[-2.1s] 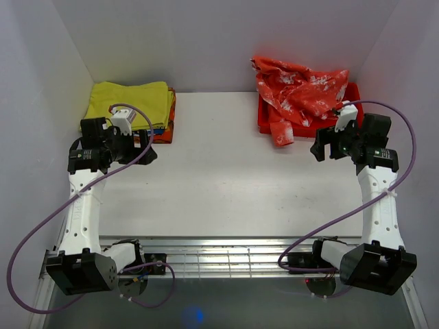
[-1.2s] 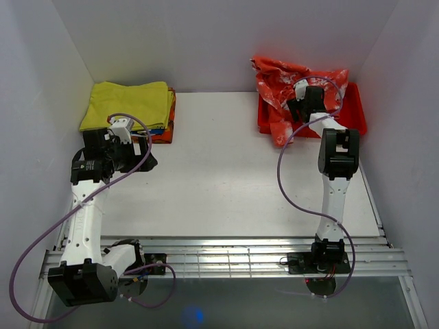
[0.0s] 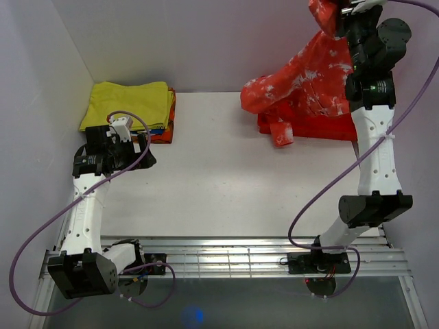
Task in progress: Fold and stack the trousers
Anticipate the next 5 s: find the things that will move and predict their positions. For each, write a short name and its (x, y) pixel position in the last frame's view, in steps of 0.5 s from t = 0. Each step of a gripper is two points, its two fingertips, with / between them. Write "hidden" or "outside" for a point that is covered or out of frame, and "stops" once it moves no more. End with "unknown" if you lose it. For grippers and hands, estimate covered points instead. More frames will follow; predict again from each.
red and white tie-dye trousers: (307, 82) (273, 118) (224, 177) (214, 177) (210, 176) (211, 178) (213, 178) (224, 174) (237, 179) (239, 182) (239, 183)
robot's left gripper: (134, 162)/(155, 160) (140, 155)/(160, 154) (145, 151)/(164, 151) (144, 149)/(158, 143) (133, 145)/(147, 143) (146, 154)/(160, 160) (161, 155)/(174, 163) (203, 121)/(215, 131) (239, 140)/(250, 149) (248, 149)/(259, 156) (238, 145)/(238, 145)
robot's right gripper: outside (302, 31)/(305, 30) (229, 156)/(230, 154) (186, 145)/(187, 143) (225, 140)/(238, 125) (262, 189)/(273, 177) (268, 191)/(268, 190) (280, 158)/(281, 157) (302, 171)/(302, 171) (306, 195)/(307, 195) (310, 191)/(311, 191)

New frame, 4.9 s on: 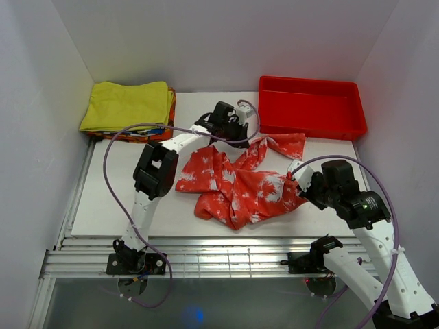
red and white tie-dye trousers: (239, 182) (239, 187) (239, 191) (239, 195) (239, 195) (235, 193) (232, 186) (224, 179) (240, 170) (258, 171) (263, 174)
robot's left gripper: (248, 146)/(248, 146) (174, 146)/(174, 146) (147, 171)/(148, 171) (157, 156)/(167, 173) (205, 175)/(199, 197) (181, 199)/(181, 199) (118, 180)/(118, 180) (90, 189)/(90, 189) (82, 148)/(82, 148) (154, 104)/(154, 104) (176, 113)/(179, 115)
robot's right gripper: (309, 193)/(310, 192) (314, 185)/(315, 184) (323, 175)/(323, 175) (323, 169)/(323, 169) (319, 169)/(319, 168) (320, 168)/(321, 167) (333, 164)/(334, 163) (333, 160)/(334, 159) (355, 148)/(355, 148) (358, 156)/(358, 156) (357, 153)/(357, 153)

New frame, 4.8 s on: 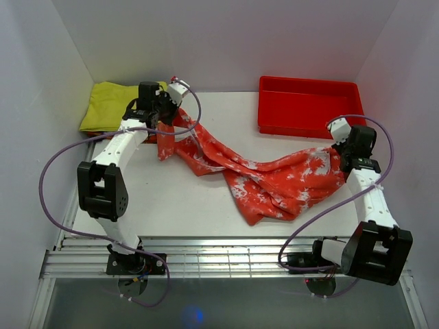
red and white tie-dye trousers: (262, 173) (265, 175) (266, 175) (258, 174) (244, 172) (238, 171) (235, 171) (224, 170) (208, 167) (196, 168) (191, 171)
robot's left gripper: (177, 113)/(178, 114) (174, 137)/(181, 150) (187, 157)/(190, 167) (173, 169)/(173, 169) (128, 188)/(128, 188) (126, 176)/(136, 185) (216, 134)/(223, 155) (277, 167)/(279, 186) (273, 164)/(273, 164) (214, 150)/(214, 150) (212, 153)/(212, 153)
robot's right gripper: (357, 153)/(357, 153) (355, 145)/(355, 145) (355, 146)/(355, 146) (357, 142)/(358, 142) (355, 128)/(356, 128) (309, 121)/(328, 110) (331, 158)/(352, 152) (348, 170)/(370, 168) (340, 178)/(359, 177) (307, 188)/(317, 186) (274, 176)/(290, 173)

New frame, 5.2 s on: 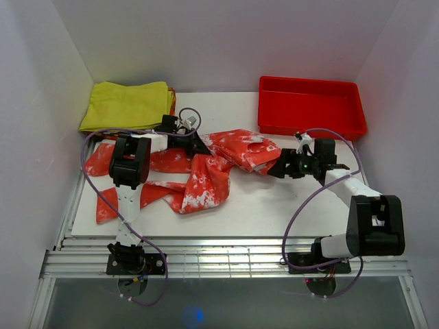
red and white tie-dye trousers: (191, 171) (183, 171) (181, 177) (176, 182) (175, 184) (175, 184) (174, 185) (174, 185) (178, 182) (180, 177) (180, 175)
robot's left gripper: (212, 154)/(212, 154) (197, 145)/(204, 144) (217, 113)/(219, 137) (244, 141)/(238, 165) (242, 165)/(242, 165) (243, 160)/(234, 185) (253, 160)/(242, 185) (247, 173)/(247, 173) (239, 143)/(239, 143) (232, 120)/(232, 121) (227, 117)/(227, 118)
robot's right gripper: (267, 172)/(281, 171) (258, 148)/(258, 148) (248, 157)/(248, 157) (237, 173)/(237, 173) (240, 174)/(240, 173) (242, 175)/(242, 174) (240, 183)/(240, 182) (248, 185)/(247, 172) (264, 184)/(273, 165) (250, 179)/(262, 170) (244, 159)/(245, 158)

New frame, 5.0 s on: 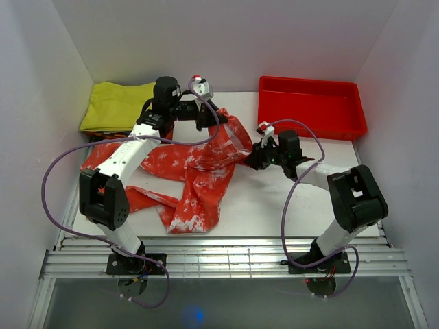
red and white tie-dye trousers: (180, 175) (187, 173) (220, 192) (231, 197) (232, 197) (239, 194) (241, 193) (241, 193) (241, 193) (239, 192) (235, 191)
robot's left gripper: (228, 118)/(228, 119) (219, 104)/(219, 105) (299, 130)/(300, 136) (259, 107)/(271, 124) (117, 149)/(135, 152) (91, 186)/(106, 193) (117, 200)/(124, 219) (127, 200)/(127, 200) (108, 196)/(108, 196) (107, 169)/(117, 170) (84, 171)/(100, 174)
robot's right gripper: (244, 161)/(248, 158) (262, 174)/(263, 173) (292, 201)/(299, 184) (297, 200)/(311, 179) (294, 200)/(308, 184) (321, 199)/(338, 188) (314, 157)/(329, 145) (299, 183)/(312, 173) (309, 195)/(323, 184) (314, 193)/(329, 180) (289, 191)/(296, 174)

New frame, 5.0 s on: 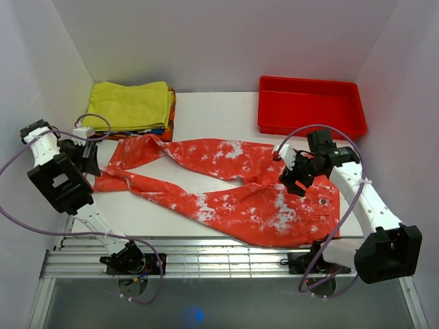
red and white tie-dye trousers: (235, 191) (235, 191) (235, 191) (236, 191) (237, 191) (241, 189) (245, 188) (245, 188) (242, 188) (237, 187) (237, 187)
robot's left gripper: (84, 172)/(100, 174) (85, 192)/(98, 187) (98, 189)/(100, 187) (91, 190)/(92, 189) (98, 193)/(109, 189) (89, 193)/(89, 193) (93, 192)/(110, 188) (110, 188)/(122, 185) (100, 194)/(100, 194) (88, 200)/(94, 201) (87, 149)/(102, 151)
robot's right gripper: (289, 191)/(295, 174) (291, 220)/(295, 205) (293, 216)/(297, 202) (307, 211)/(312, 200) (308, 210)/(313, 201) (316, 205)/(321, 198) (320, 203)/(325, 196) (320, 203)/(325, 196) (321, 202)/(326, 196) (323, 201)/(329, 195) (321, 191)/(330, 180)

